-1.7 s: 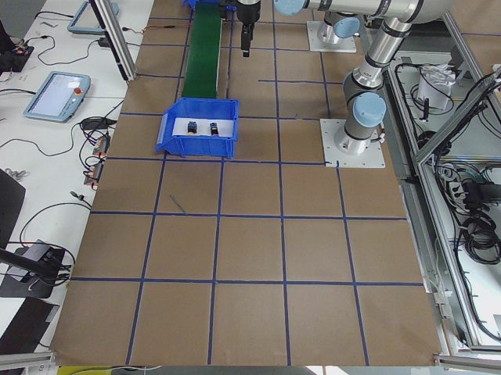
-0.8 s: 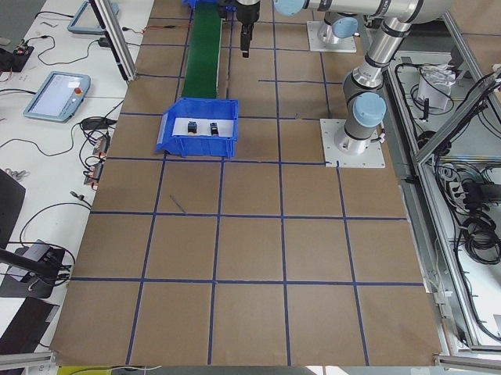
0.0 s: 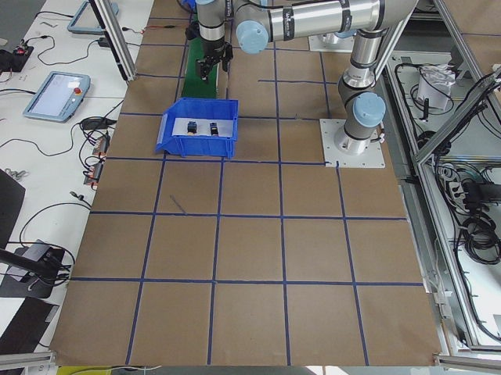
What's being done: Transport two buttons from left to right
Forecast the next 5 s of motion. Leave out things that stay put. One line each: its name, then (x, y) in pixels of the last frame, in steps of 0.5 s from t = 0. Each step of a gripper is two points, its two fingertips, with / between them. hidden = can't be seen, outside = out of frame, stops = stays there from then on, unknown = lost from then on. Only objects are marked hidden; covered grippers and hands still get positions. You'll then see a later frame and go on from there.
red-capped push button: (214, 129) (214, 129) (214, 129) (214, 129) (213, 123) (212, 107) (211, 91) (209, 78) (205, 74) (202, 70) (202, 68)
robot's left gripper: (207, 83)/(225, 72) (193, 108)/(215, 102) (198, 128)/(218, 120) (206, 134)/(223, 126) (209, 133)/(220, 128) (203, 121)/(209, 117) (201, 97)/(206, 92) (203, 79)/(206, 73) (192, 76)/(193, 70) (197, 73)/(198, 68) (202, 73)/(203, 68)
robot's right gripper: outside outside outside (228, 0)/outside (225, 5)/outside stops

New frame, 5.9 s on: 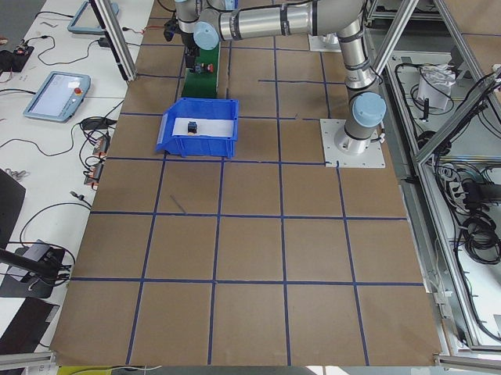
red-capped push button: (204, 68) hidden hidden hidden hidden (205, 58) (206, 57) (206, 55) hidden hidden hidden
yellow-capped push button: (192, 128) (192, 128) (192, 128) (192, 128) (192, 128) (192, 128) (192, 128) (193, 122) (198, 103) (202, 83) (199, 77)
robot's left gripper: (193, 72)/(197, 58) (185, 93)/(198, 79) (182, 113)/(200, 102) (182, 125)/(201, 116) (180, 132)/(200, 124) (179, 135)/(198, 129) (184, 134)/(198, 130) (189, 127)/(198, 125) (195, 103)/(204, 99) (199, 88)/(204, 82) (198, 81)/(200, 75)
robot's right gripper: (223, 0)/outside (219, 1)/outside (211, 5)/outside (203, 8)/outside (200, 14)/(204, 5) (203, 19)/(206, 10) (203, 18)/(206, 10) (204, 13)/(207, 5) (204, 10)/(207, 1) (206, 13)/(208, 4) (208, 15)/(210, 6)

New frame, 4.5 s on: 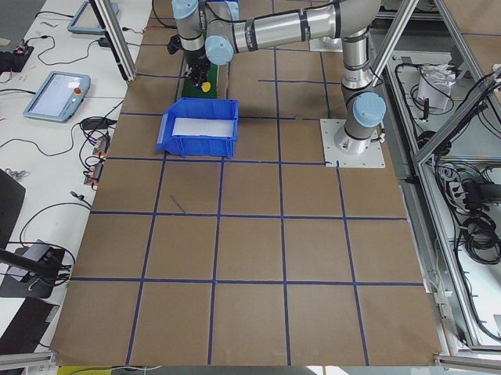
red-capped push button: hidden hidden hidden hidden (207, 45) (207, 44) (207, 42) (207, 40) (206, 32) (205, 22) (204, 17)
yellow-capped push button: (202, 84) (199, 77) (200, 77) (200, 78) (201, 79) (201, 78) (201, 76) (201, 74) (201, 72) (202, 70) (202, 68)
robot's left gripper: (199, 88)/(204, 82) (198, 81)/(200, 75) (200, 83)/(201, 77) (202, 80)/(204, 69) (218, 51)/(220, 37) (244, 48)/(247, 34) (247, 55)/(249, 40) stops
robot's right gripper: (206, 13)/(208, 4) (208, 15)/(210, 6) (208, 16)/(210, 7) (207, 13)/(209, 4) (203, 17)/(204, 8) (200, 29)/(203, 20) (199, 39)/(201, 30) (200, 42)/(203, 33) (201, 44)/(204, 36) (203, 34)/(203, 30) (195, 6)/(196, 2)

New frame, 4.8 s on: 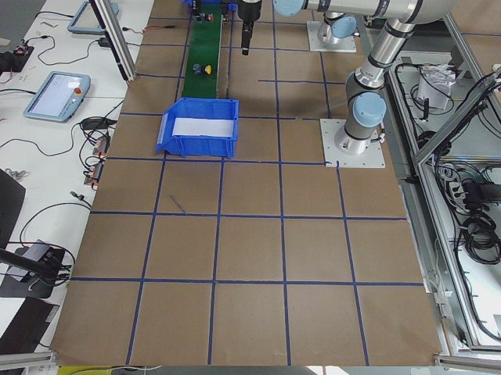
yellow-capped push button: (202, 69) (202, 67) (202, 65) (203, 63) (203, 62) (203, 60) (203, 58) (203, 56) (204, 55) stops
robot's right gripper: (200, 21)/(200, 17) outside outside outside outside outside outside outside (201, 7)/outside (199, 28)/(199, 18) (198, 39)/(199, 28)

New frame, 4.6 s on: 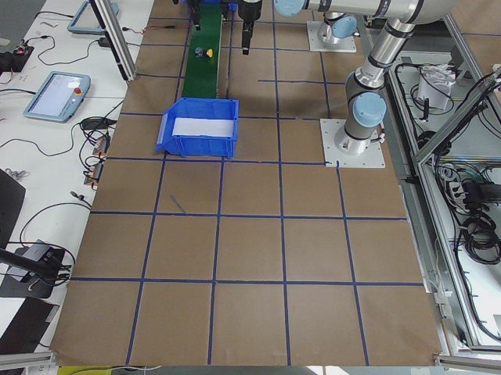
yellow-capped push button: (204, 53) (204, 51) (204, 49) (204, 48) (204, 46) (204, 44) (205, 43) (205, 41) (205, 40) (203, 32) (200, 23)
robot's right gripper: (199, 32)/(200, 21) (198, 40)/(199, 29) (197, 42)/(199, 32) (198, 43)/(200, 32) (197, 41)/(199, 31) (197, 40)/(199, 30) (197, 41)/(199, 30) (198, 42)/(200, 32) (200, 44)/(201, 36) (199, 40)/(200, 35) (192, 21)/(192, 16)

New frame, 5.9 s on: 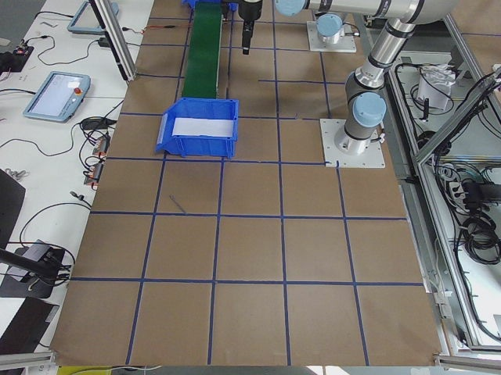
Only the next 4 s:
robot's right gripper: outside outside outside outside outside outside outside outside (229, 1)/outside

